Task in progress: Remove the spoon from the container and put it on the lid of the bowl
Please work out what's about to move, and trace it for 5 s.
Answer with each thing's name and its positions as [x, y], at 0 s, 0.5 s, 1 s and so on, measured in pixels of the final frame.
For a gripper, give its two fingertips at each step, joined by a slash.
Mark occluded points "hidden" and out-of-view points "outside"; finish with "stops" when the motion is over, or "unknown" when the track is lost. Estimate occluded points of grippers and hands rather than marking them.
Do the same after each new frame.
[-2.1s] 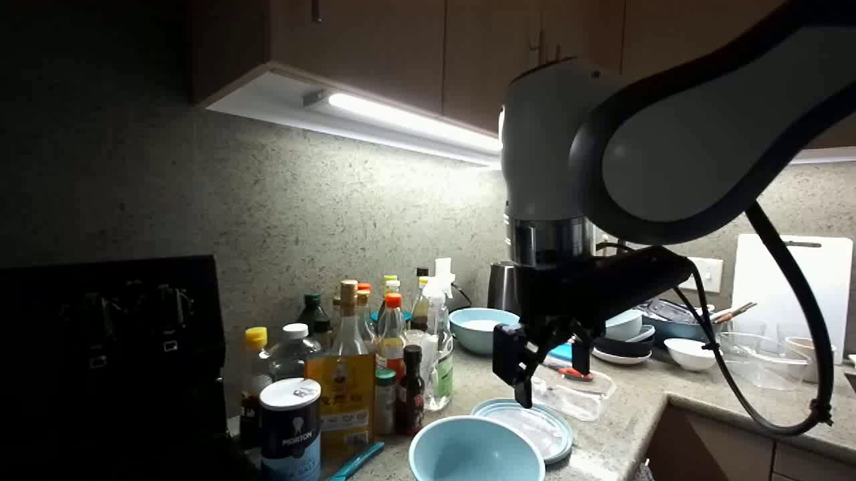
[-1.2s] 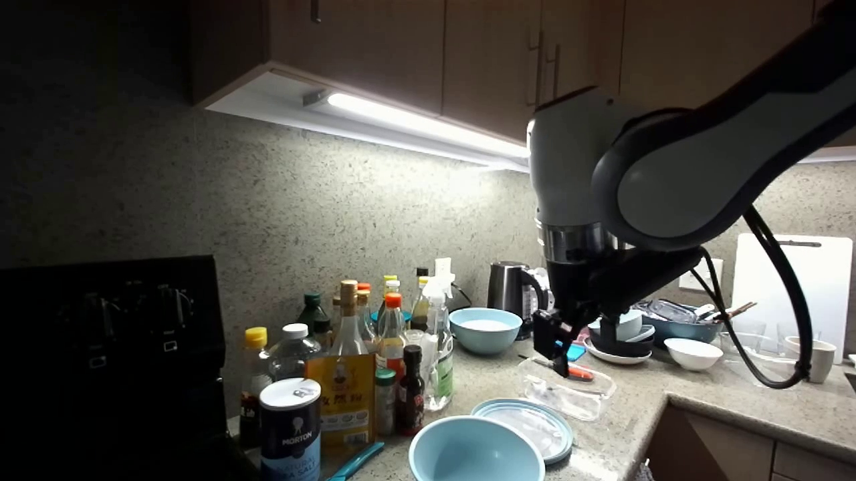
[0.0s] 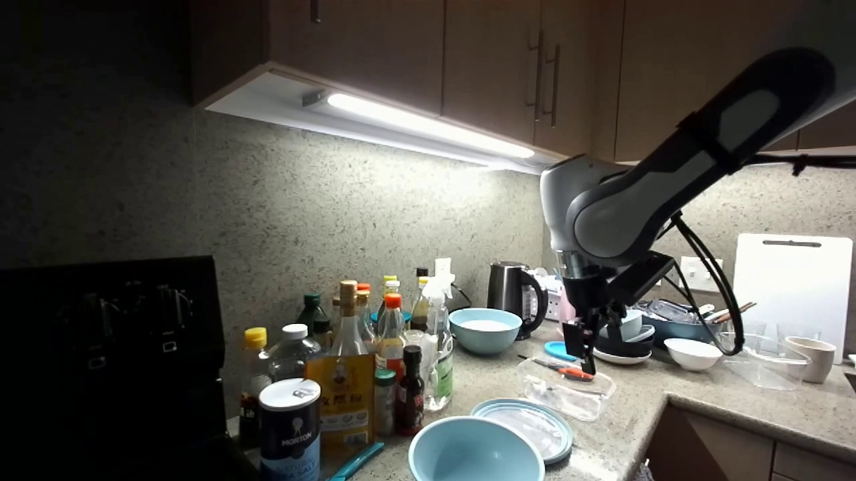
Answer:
gripper: [615, 345]/[590, 371] [605, 348]/[580, 373] [608, 351]/[581, 374] [598, 354]/[572, 377] [598, 359]/[572, 381] [600, 362]/[574, 385] [589, 360]/[566, 384] stops

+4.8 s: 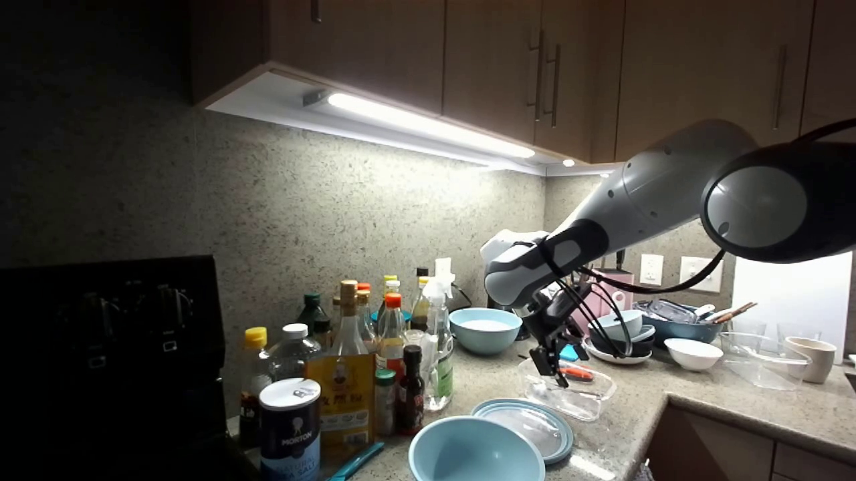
metal spoon: [564, 389] [569, 393] [575, 396] [575, 391] [566, 368] [557, 345] [557, 344] [559, 347] [562, 351] [573, 358] [565, 378]
gripper: [585, 360]/[566, 385] [589, 368]/[569, 392] [604, 382]/[584, 401] [615, 399]/[602, 406] [608, 398]/[604, 401] [583, 359]/[579, 362] [589, 336]/[585, 338] [593, 338]/[589, 340] [592, 362]/[587, 365] [607, 372]/[603, 374] [591, 395]/[587, 398]

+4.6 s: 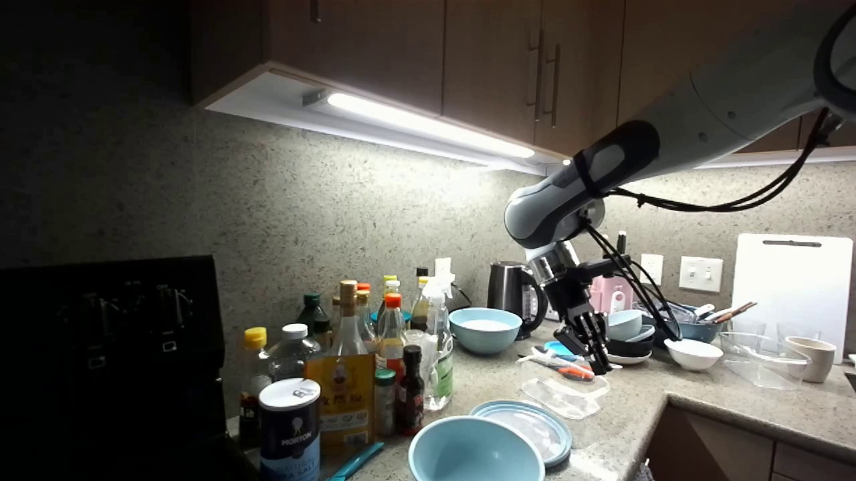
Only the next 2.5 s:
metal spoon: [575, 359] [563, 382] [550, 405] [540, 424] stops
gripper: [607, 372]/[602, 374] [588, 402]/[584, 406] [584, 429]/[581, 433] [570, 431]/[568, 435] [562, 418]/[554, 430] [563, 397]/[545, 421]

